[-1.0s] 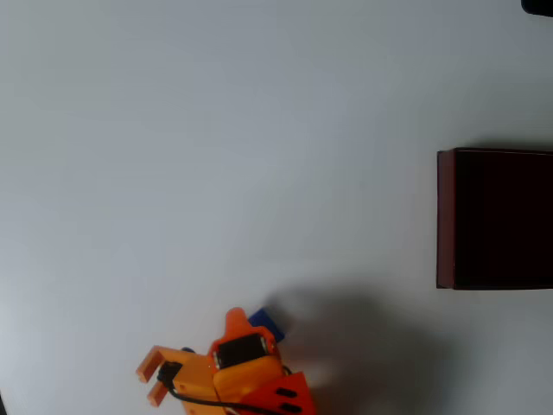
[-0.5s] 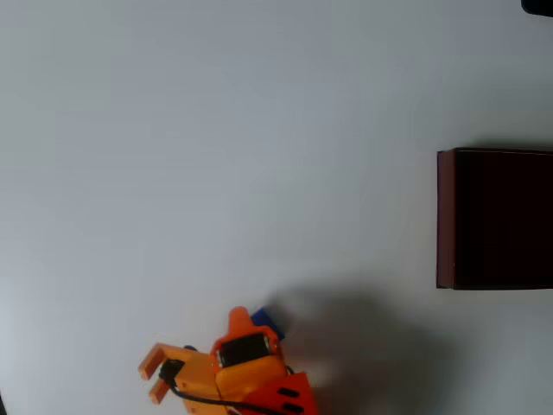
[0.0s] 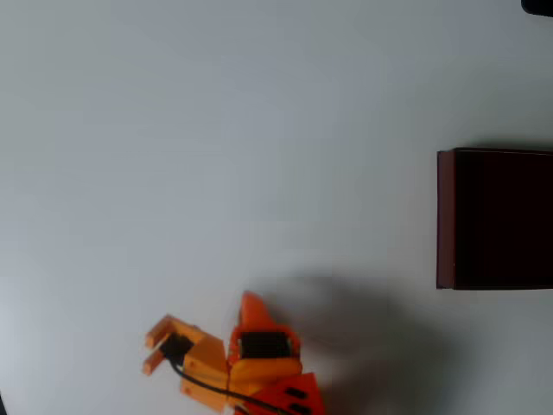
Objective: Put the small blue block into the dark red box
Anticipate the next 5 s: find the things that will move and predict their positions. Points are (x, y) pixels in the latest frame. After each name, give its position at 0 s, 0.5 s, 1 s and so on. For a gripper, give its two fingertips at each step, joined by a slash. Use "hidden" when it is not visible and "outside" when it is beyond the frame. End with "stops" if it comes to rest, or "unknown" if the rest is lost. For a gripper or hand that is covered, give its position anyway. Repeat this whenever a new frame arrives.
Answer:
orange robot gripper: (249, 292)/(245, 301) (302, 289)/(287, 308) (294, 318)/(257, 332) (287, 324)/(251, 338) (287, 322)/(257, 336) (277, 324)/(257, 336) (287, 316)/(266, 328) (385, 276)/(365, 287) (489, 233)/(468, 242) (430, 245)/(416, 254) (330, 272)/(325, 280)

